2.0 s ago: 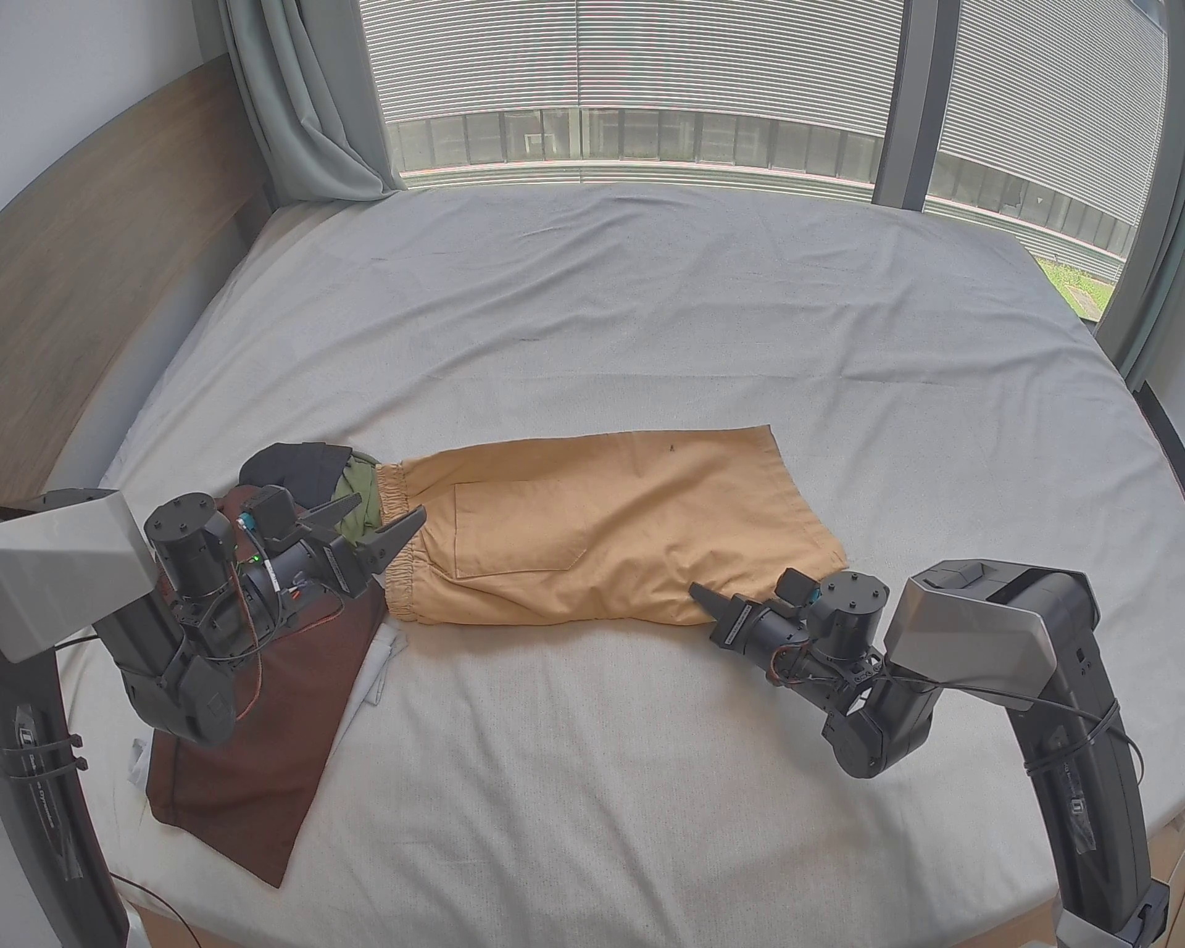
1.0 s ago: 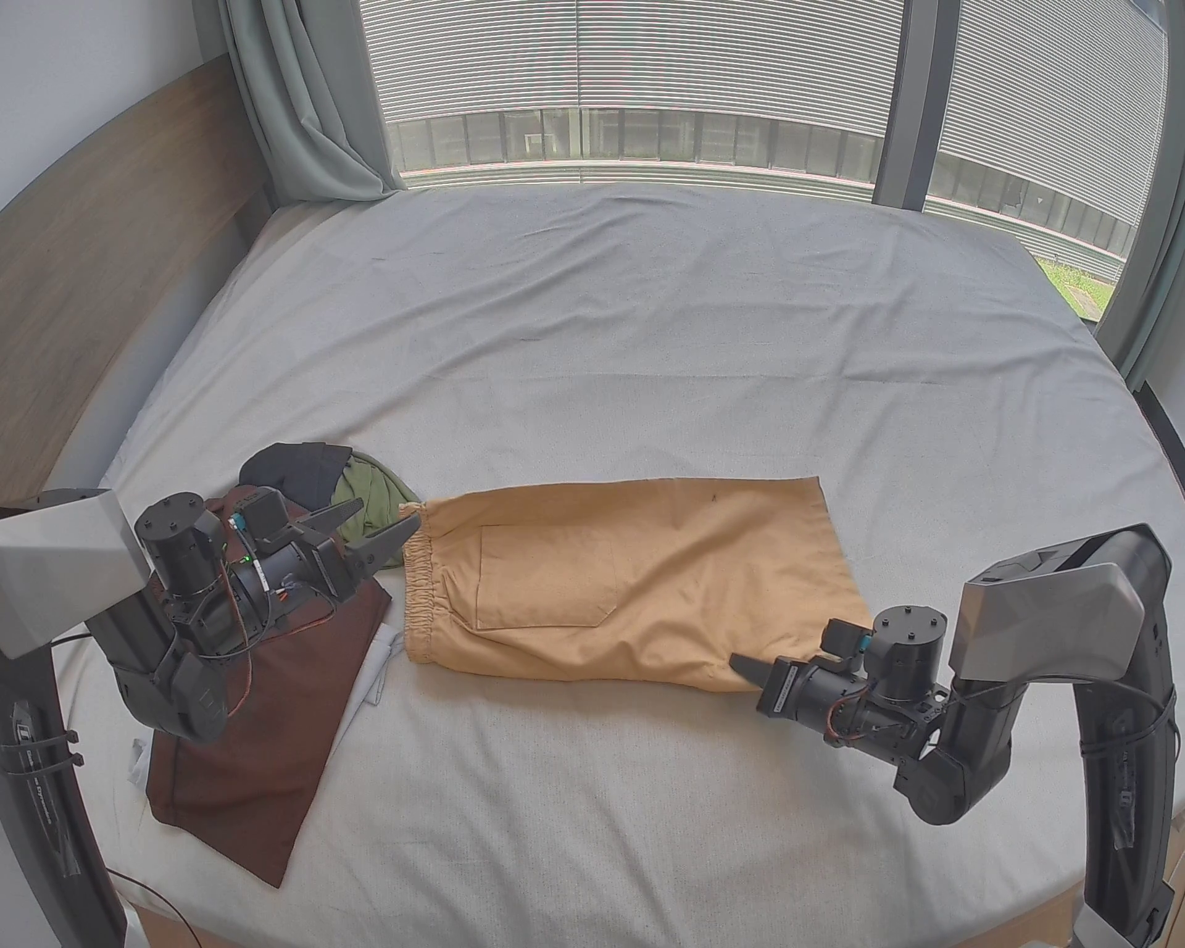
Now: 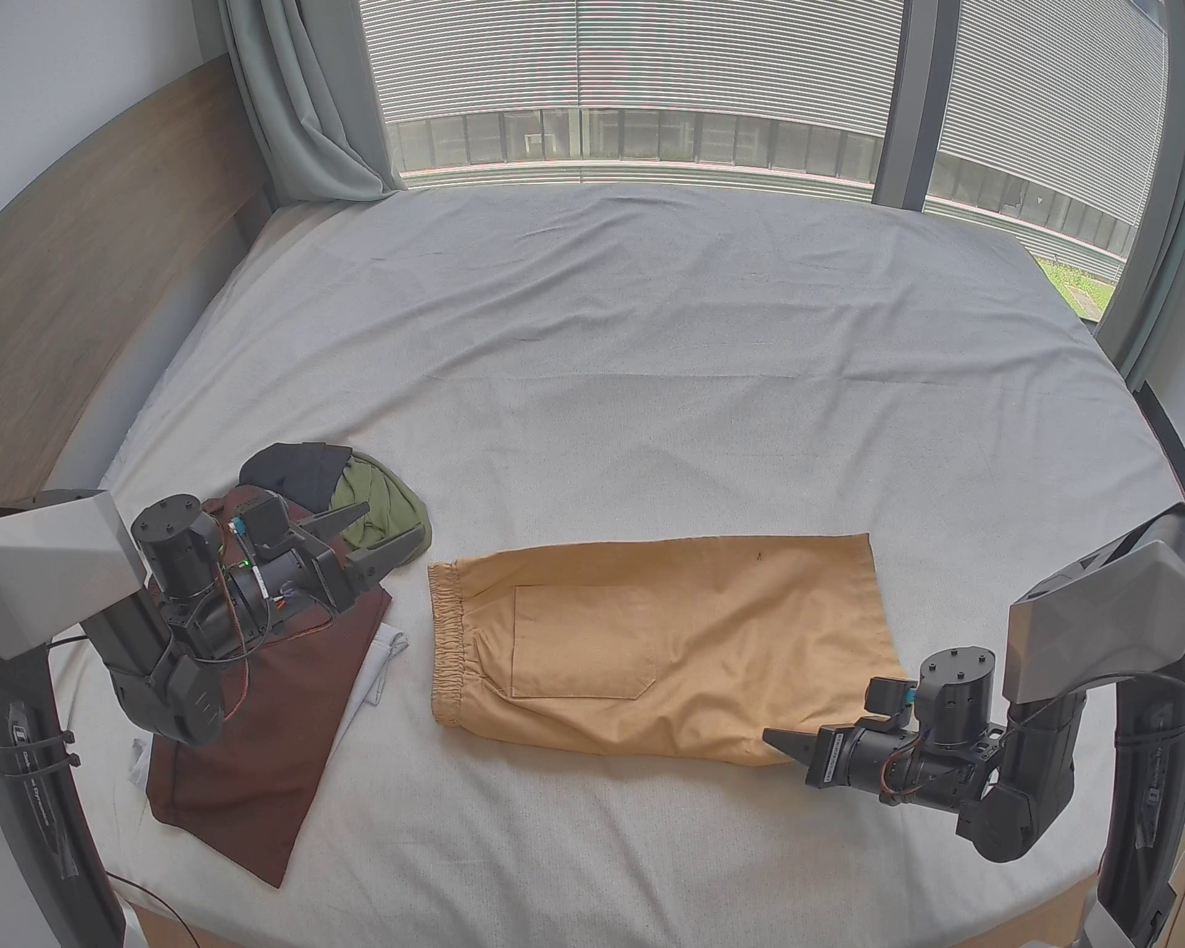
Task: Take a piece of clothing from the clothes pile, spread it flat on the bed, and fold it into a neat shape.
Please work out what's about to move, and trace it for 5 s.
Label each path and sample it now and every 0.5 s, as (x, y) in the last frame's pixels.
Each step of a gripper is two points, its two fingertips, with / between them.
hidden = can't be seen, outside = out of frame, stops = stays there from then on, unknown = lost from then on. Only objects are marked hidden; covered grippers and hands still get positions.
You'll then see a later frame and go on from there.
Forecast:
robot's left gripper: (369, 509)/(422, 533) (365, 500)/(419, 524) (364, 496)/(417, 520) (365, 497)/(418, 521) (365, 502)/(417, 527) (375, 511)/(425, 537) (387, 531)/(435, 557) (402, 563)/(446, 578) (413, 610)/(459, 621) (428, 641)/(480, 648) (444, 674)/(495, 677)
robot's right gripper: (767, 730)/(791, 729) (754, 791)/(814, 776) (764, 776)/(815, 751) (788, 727)/(840, 717) (779, 741)/(834, 735) (762, 723)/(817, 705) (740, 667)/(792, 641) (749, 651)/(800, 625) (746, 657)/(797, 630) (739, 664)/(791, 637) (738, 665)/(790, 638)

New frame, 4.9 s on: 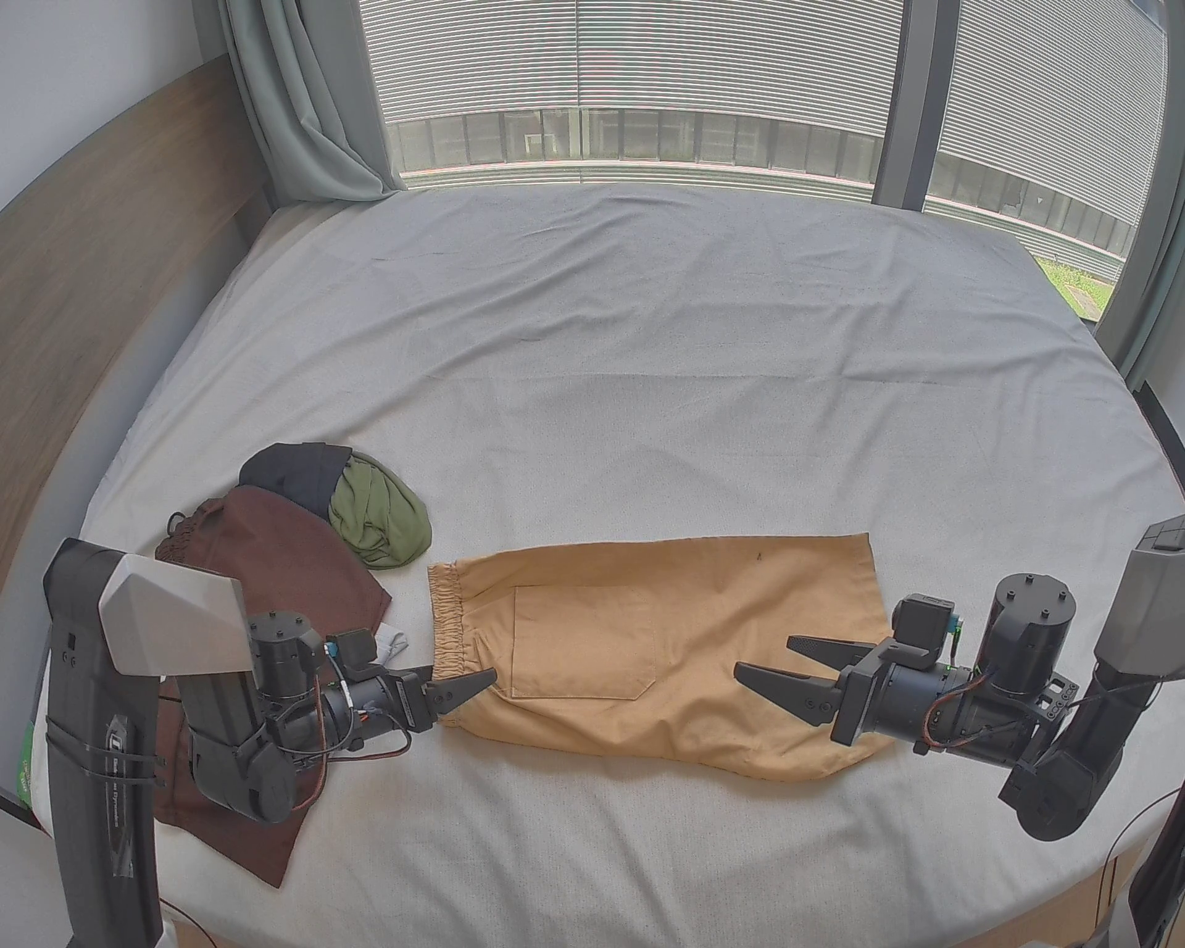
tan shorts: (672, 655) (672, 655) (659, 653) (646, 651) (633, 648) (603, 654) (580, 660) (563, 666) (573, 667) (595, 663) (615, 659)
robot's left gripper: (442, 669)/(493, 675) (460, 667)/(511, 660) (480, 663)/(489, 662) (471, 651)/(478, 650) (439, 630)/(444, 629) (404, 631)/(409, 629) (381, 637)/(386, 636) (354, 643)/(359, 641) (388, 638)/(393, 638) (443, 624)/(448, 623) (489, 609)/(495, 608)
robot's right gripper: (738, 665)/(790, 638) (740, 663)/(791, 636) (740, 665)/(792, 638) (739, 671)/(791, 644) (738, 677)/(792, 648) (729, 685)/(785, 654) stops

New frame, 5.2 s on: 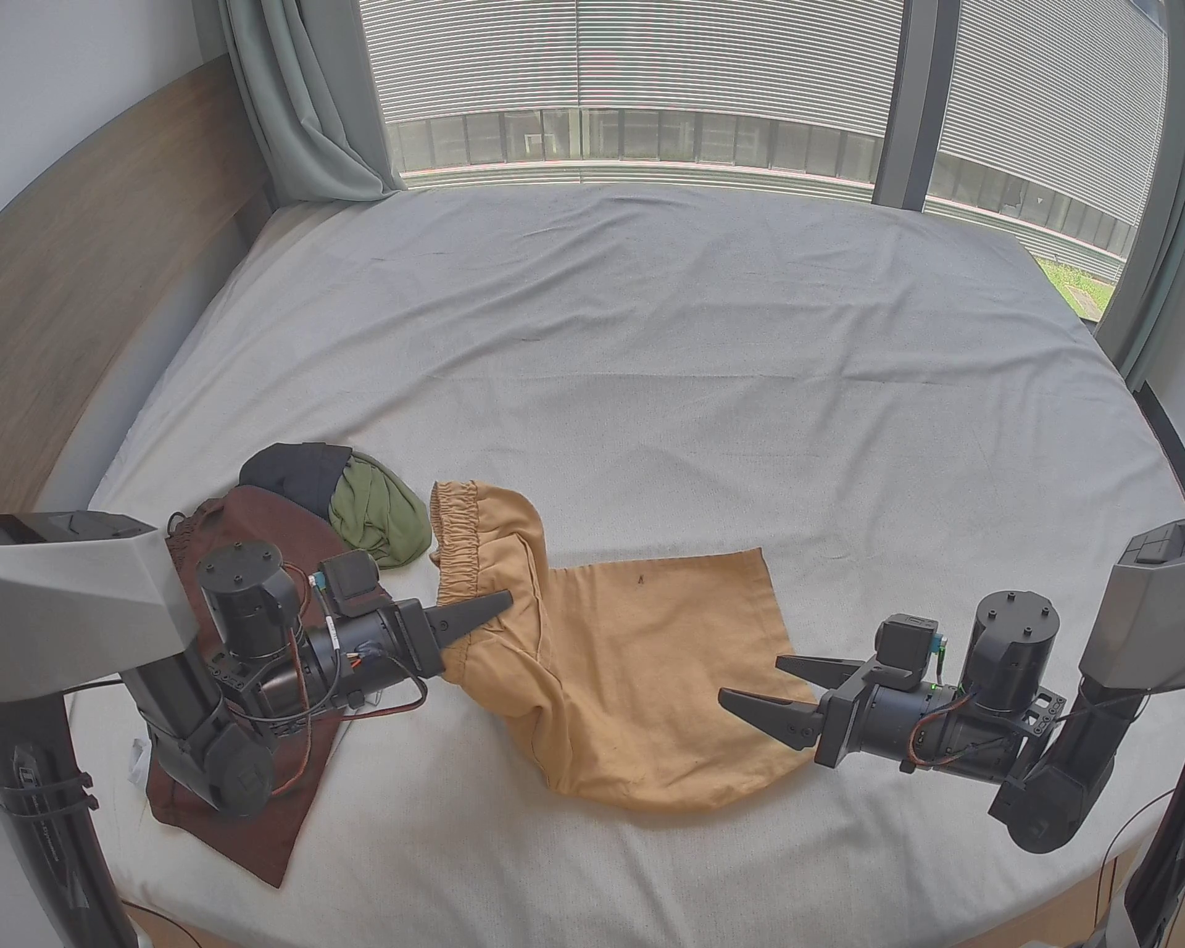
tan shorts: (622, 657) (641, 654) (660, 660) (671, 671) (674, 676) (677, 679) stops
robot's left gripper: (502, 600)/(508, 599) (547, 600)/(553, 599) (597, 604)/(603, 603) (639, 637)/(645, 635) (653, 637)/(659, 635) (638, 639)/(689, 628) (617, 623)/(672, 615) (557, 603)/(614, 605) (476, 574)/(532, 577) (465, 575)/(521, 578) (464, 573)/(520, 577)
robot's right gripper: (722, 691)/(779, 658) (723, 686)/(780, 653) (740, 652)/(796, 626) (747, 631)/(801, 608) (747, 629)/(801, 606) (749, 628)/(804, 605) (739, 658)/(795, 635) (720, 701)/(775, 681) (707, 738)/(764, 719) (716, 756)/(774, 737) (717, 760)/(775, 741)

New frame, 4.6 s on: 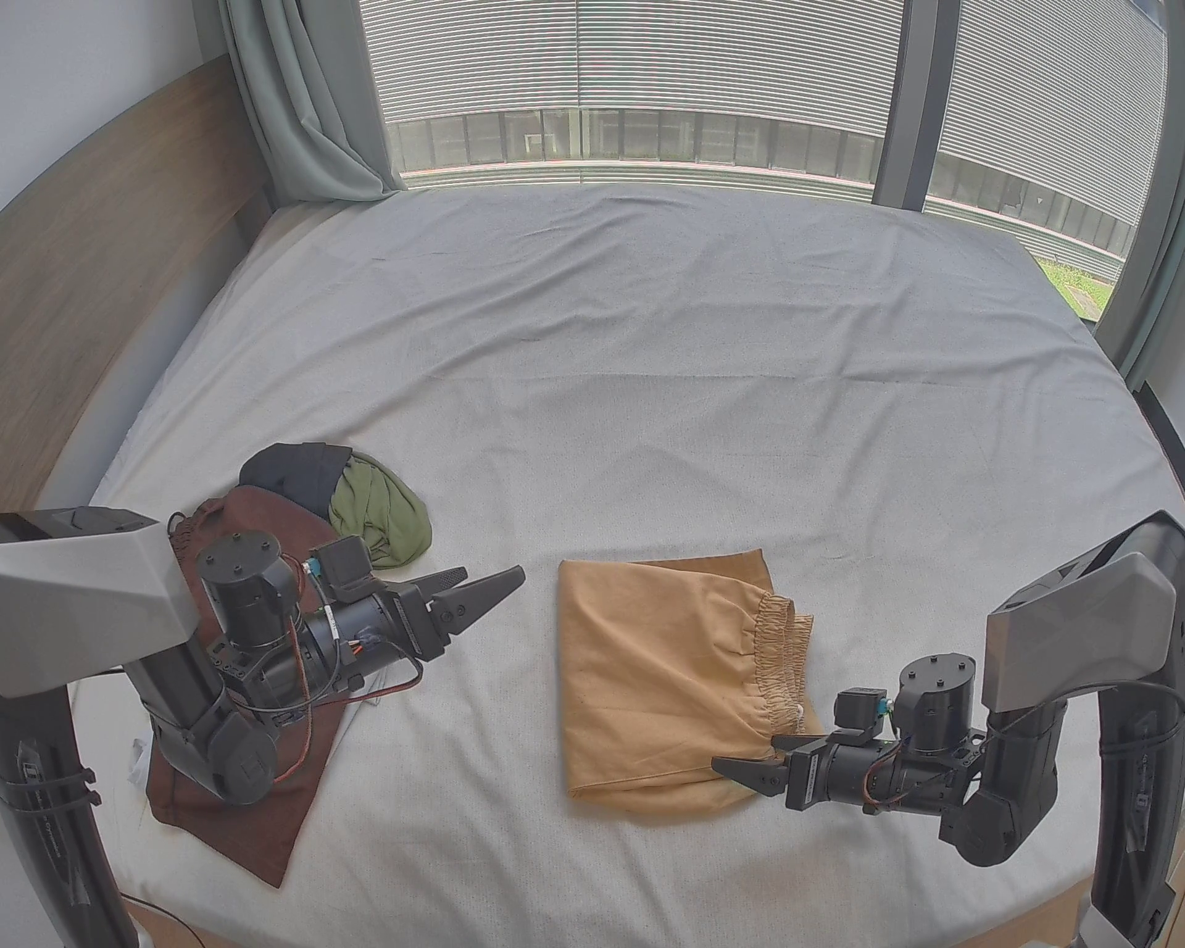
tan shorts: (683, 685) (683, 685) (683, 685) (683, 685) (683, 685) (682, 685) (681, 685) (678, 682) (674, 678) (671, 671) (665, 647)
robot's left gripper: (465, 575)/(520, 578) (465, 574)/(520, 577) (464, 574)/(519, 577) (465, 573)/(520, 576) (465, 573)/(520, 576) (465, 572)/(520, 575) (464, 574)/(520, 577) (462, 576)/(521, 592) (446, 603)/(500, 674) (437, 617)/(489, 690) (436, 622)/(486, 697)
robot's right gripper: (716, 758)/(775, 739) (720, 761)/(778, 740) (751, 737)/(810, 716) (768, 744)/(825, 729) (748, 739)/(803, 736) (726, 730)/(781, 734) (750, 728)/(758, 729) (743, 724)/(751, 725) (737, 698)/(745, 698) (729, 686)/(737, 686) (718, 643)/(724, 643)

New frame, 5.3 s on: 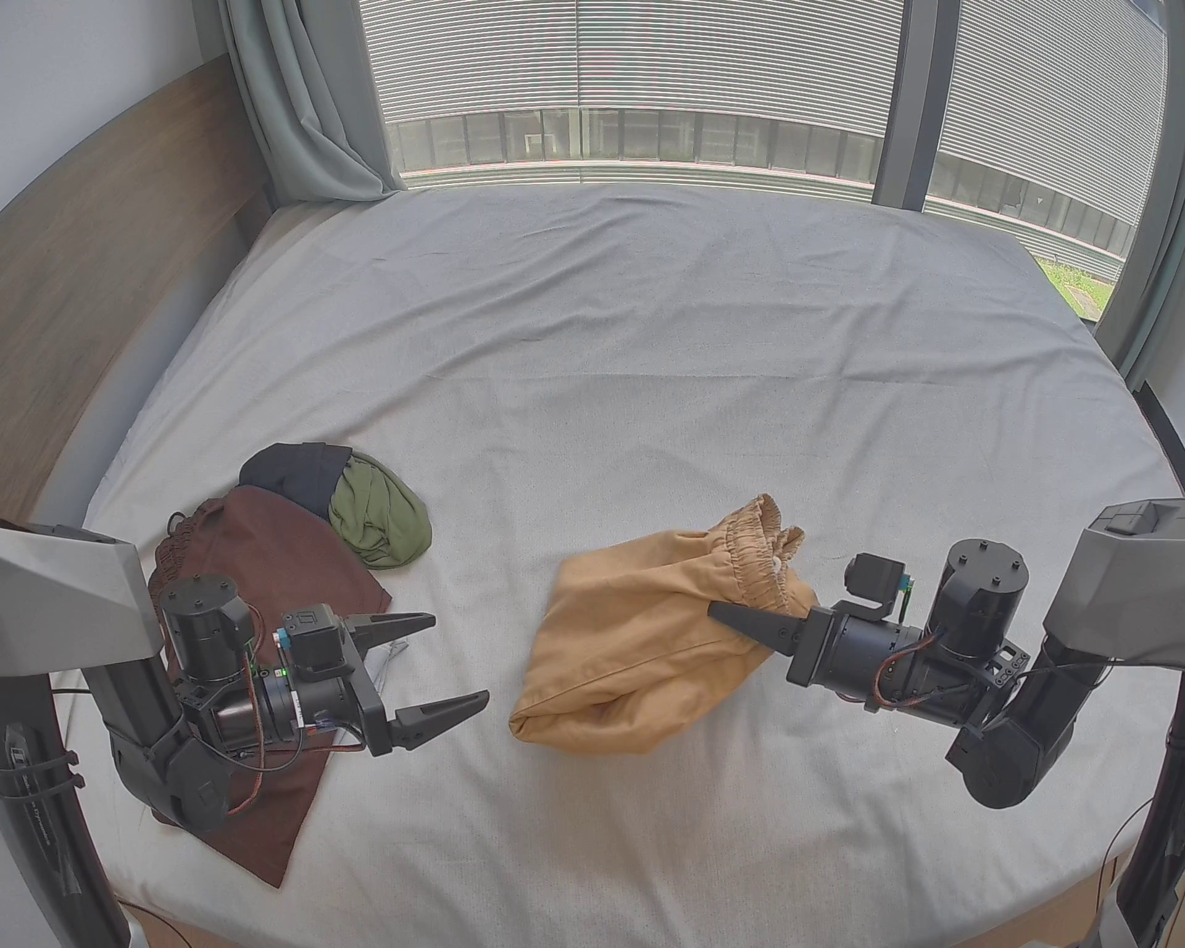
tan shorts: (659, 630) (652, 587) (642, 513) (626, 441) (629, 430) (637, 390) (634, 431) (632, 476) (636, 488) (641, 500) (641, 500)
robot's left gripper: (435, 623)/(485, 697) (436, 627)/(486, 701) (437, 631)/(486, 705) (437, 633)/(487, 706) (437, 634)/(487, 708) (440, 639)/(489, 713) stops
robot's right gripper: (712, 604)/(718, 605) (704, 542)/(709, 543) (702, 460)/(706, 462) (676, 395)/(680, 399) (672, 390)/(677, 394) (677, 352)/(681, 356) (674, 397)/(679, 401) (685, 489)/(691, 493) (687, 525)/(692, 528) (686, 524)/(723, 545) (765, 461)/(800, 488)

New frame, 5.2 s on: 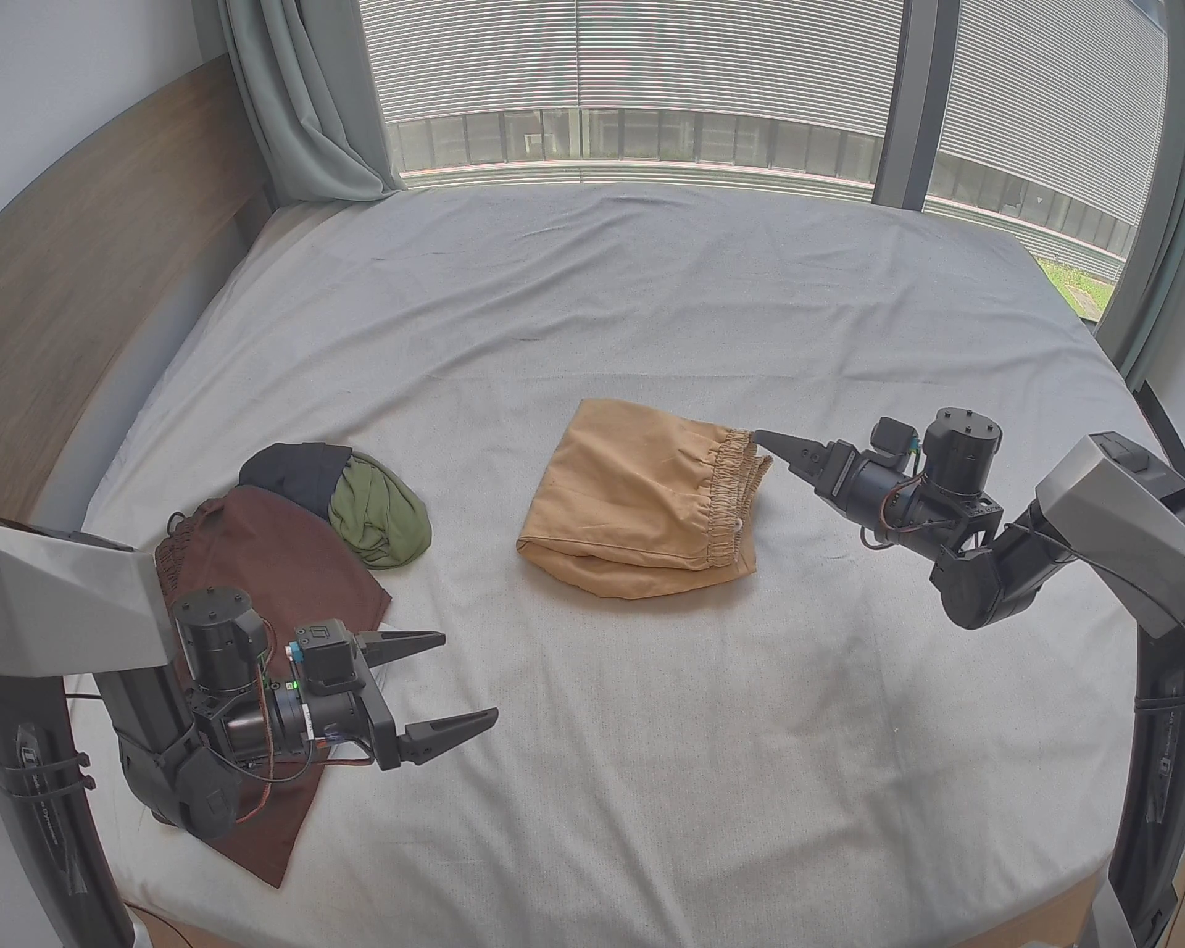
robot's left gripper: (445, 642)/(494, 715) (443, 642)/(493, 715) (444, 645)/(493, 717) (446, 647)/(494, 718) (447, 641)/(496, 715) (468, 620)/(518, 709) (494, 659)/(541, 790) (429, 637)/(502, 805) (286, 578)/(360, 740) (197, 635)/(265, 782) (106, 736)/(182, 870)
robot's right gripper: (756, 435)/(792, 463) (696, 430)/(734, 455) (672, 486)/(713, 503) (670, 512)/(712, 526) (657, 477)/(703, 495) (628, 524)/(696, 505) (755, 535)/(827, 489) (966, 506)/(1016, 455) (1107, 533)/(1145, 470) (1180, 597)/outside outside

